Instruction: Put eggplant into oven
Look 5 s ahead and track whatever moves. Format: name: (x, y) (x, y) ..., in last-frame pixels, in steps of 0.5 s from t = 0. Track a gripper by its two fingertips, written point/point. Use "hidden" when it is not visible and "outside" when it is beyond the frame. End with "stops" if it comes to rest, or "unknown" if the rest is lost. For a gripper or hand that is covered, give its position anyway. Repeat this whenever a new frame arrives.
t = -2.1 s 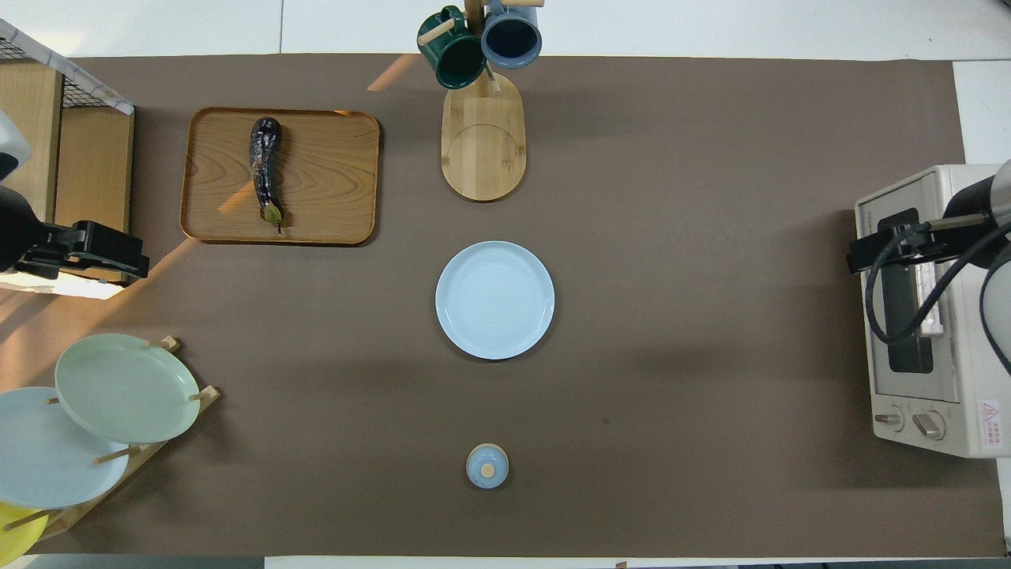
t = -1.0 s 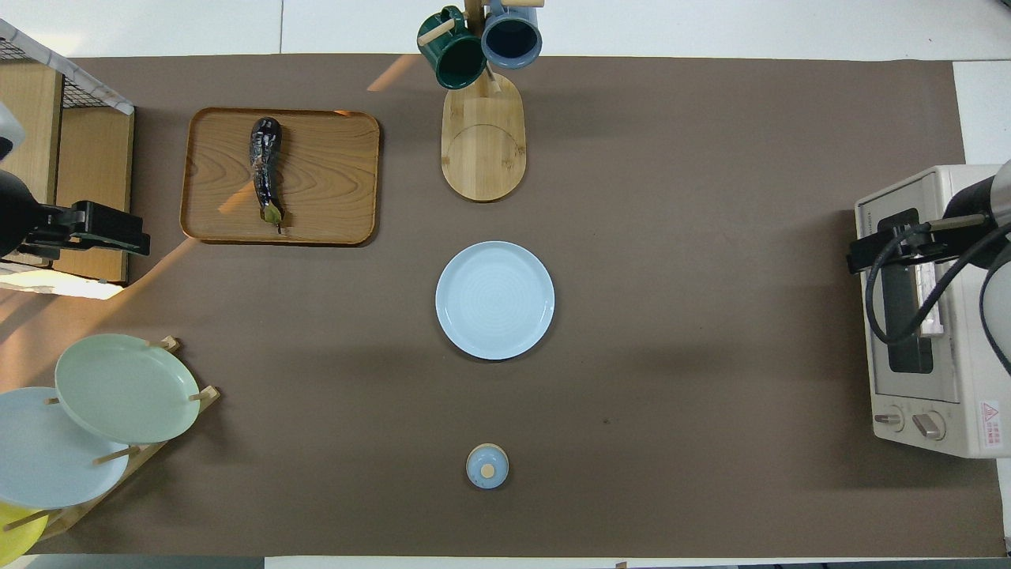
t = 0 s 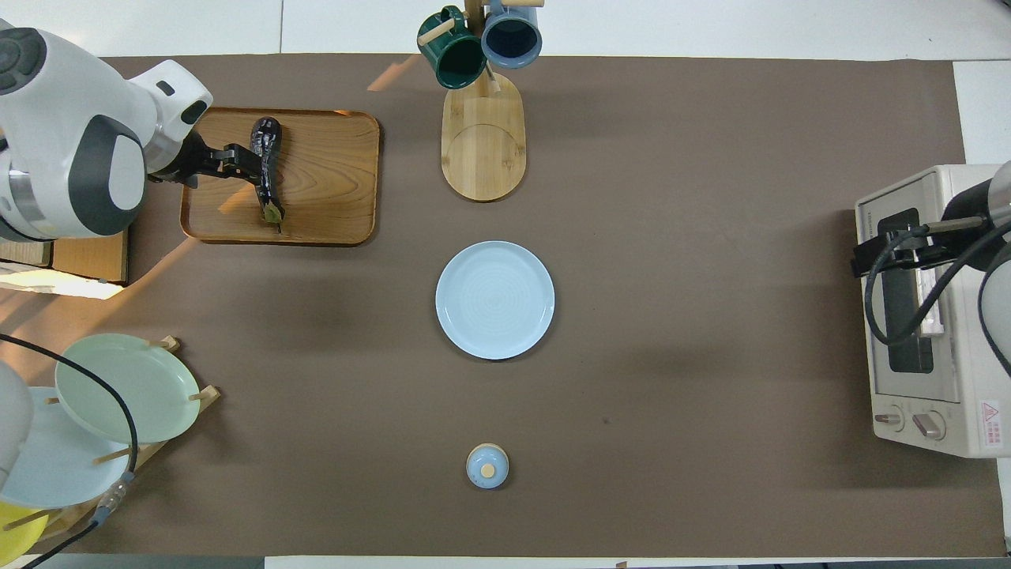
dark purple eggplant: (267, 172) (267, 172) (266, 172) (267, 172) (275, 174) (378, 228) (484, 316) (505, 335) (496, 328) (482, 320) (479, 318)
toaster oven door with glass window: (907, 291) (907, 291) (907, 291) (906, 291) (904, 291) (853, 294) (826, 295) stops
robot's left gripper: (251, 175)/(193, 178) (274, 160)/(220, 160) (282, 167)/(244, 165) (269, 166)/(251, 164) (274, 165)/(254, 165) (389, 221)/(368, 223) (501, 314)/(481, 315) (514, 326)/(495, 327) (502, 317)/(483, 318) (505, 312)/(463, 314) (458, 278)/(399, 284)
robot's right gripper: (924, 259)/(857, 267) (908, 275)/(903, 276) (931, 285)/(930, 285) (936, 292)/(935, 292) (931, 298)/(931, 298) (821, 294)/(820, 295) (764, 296)/(764, 296) (758, 283)/(757, 283) (723, 279)/(716, 279) (664, 278)/(614, 282) (627, 278)/(564, 282)

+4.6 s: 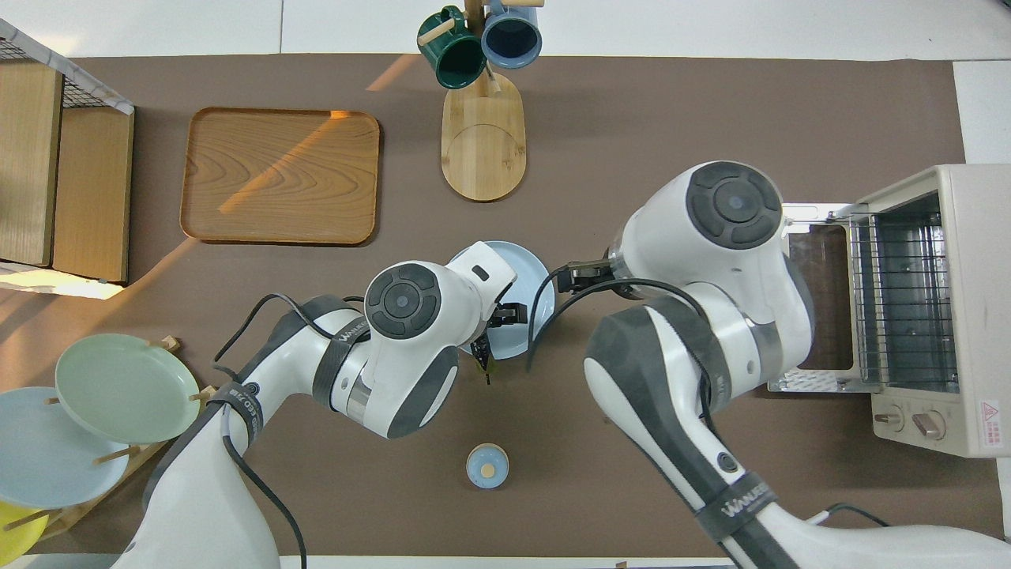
dark purple eggplant: (479, 318) (479, 318) hidden (474, 319) (474, 319) (474, 319) (473, 323) (492, 327) (526, 329) (639, 311) hidden
light blue plate: (494, 300) (494, 300) (494, 300) (494, 300) (494, 300) (494, 300) (494, 304) (510, 313) (552, 319) (674, 308) (797, 311)
robot's left gripper: (507, 311)/(454, 314) (424, 257)/(364, 263) (262, 202)/(196, 205) (211, 229)/(135, 228) (193, 257)/(114, 256) (189, 265)/(109, 264) (177, 251)/(96, 253) (178, 252)/(98, 255) (178, 254)/(97, 258) stops
robot's right gripper: (636, 282)/(574, 286) (626, 274)/(564, 278) (503, 286)/(442, 286) (441, 309)/(384, 312) (446, 323)/(406, 329) (449, 325)/(417, 330) (451, 326)/(426, 331) (452, 326)/(450, 326) (497, 332)/(496, 333) (601, 320)/(599, 321) (747, 322)/(745, 323)

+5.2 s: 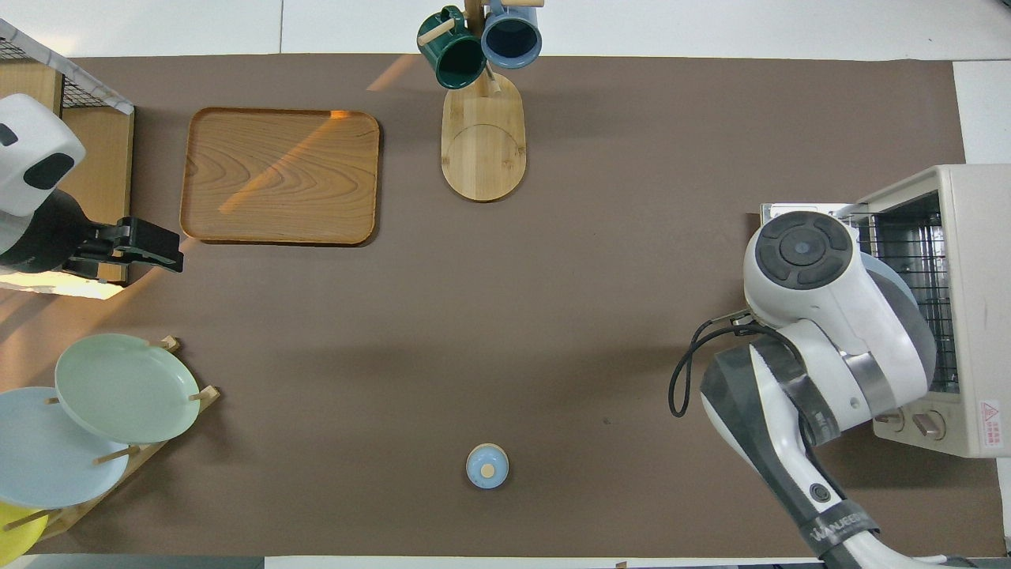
light blue plate: (855, 313) hidden hidden hidden hidden hidden (894, 297) (894, 297) (894, 297) (902, 297) (908, 297)
toaster oven door with glass window: (818, 297) (818, 297) (818, 297) (818, 297) (818, 297) (818, 297) (818, 297) (818, 297) (818, 297) (823, 296) (849, 293)
robot's right gripper: (782, 321)/(781, 321) (844, 311)/(842, 312) (856, 313)/(855, 314) (847, 311)/(825, 317) (767, 277)/(761, 278) (730, 278)/(730, 278) (742, 295)/(741, 295) (745, 310)/(744, 310) (757, 311)/(756, 311) (768, 309)/(767, 310) (806, 306)/(806, 306)

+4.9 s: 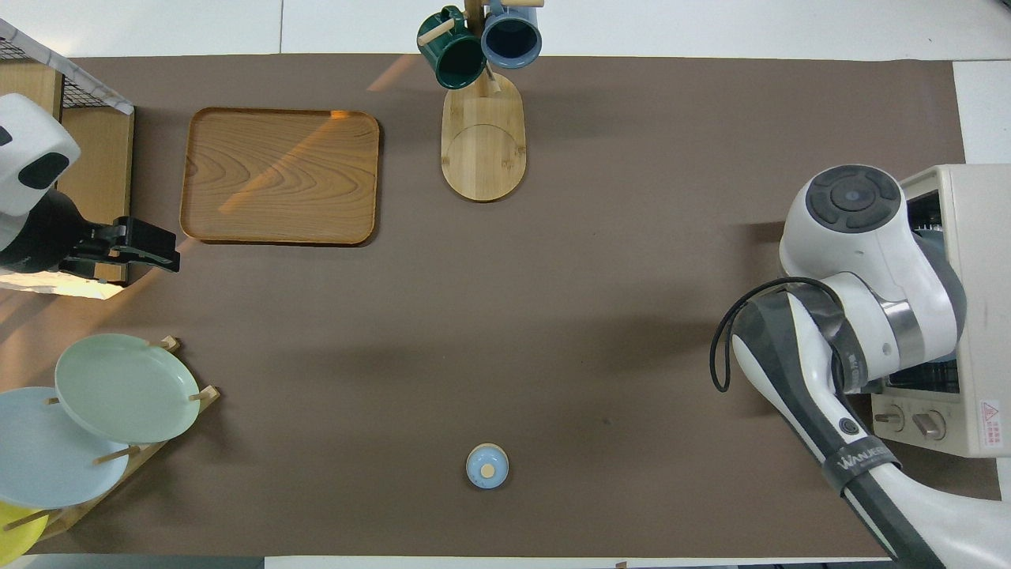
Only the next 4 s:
light blue plate: (908, 297) hidden hidden hidden (956, 297) stops
toaster oven door with glass window: (840, 294) (883, 291) (907, 291) stops
robot's right gripper: (795, 307)/(795, 307) (879, 303)/(879, 303) (932, 303)/(931, 303) (988, 277)/(955, 290) (1009, 255)/(925, 284) (965, 257)/(882, 277) (957, 240)/(871, 252) (947, 253)/(861, 265) (959, 250)/(871, 260)

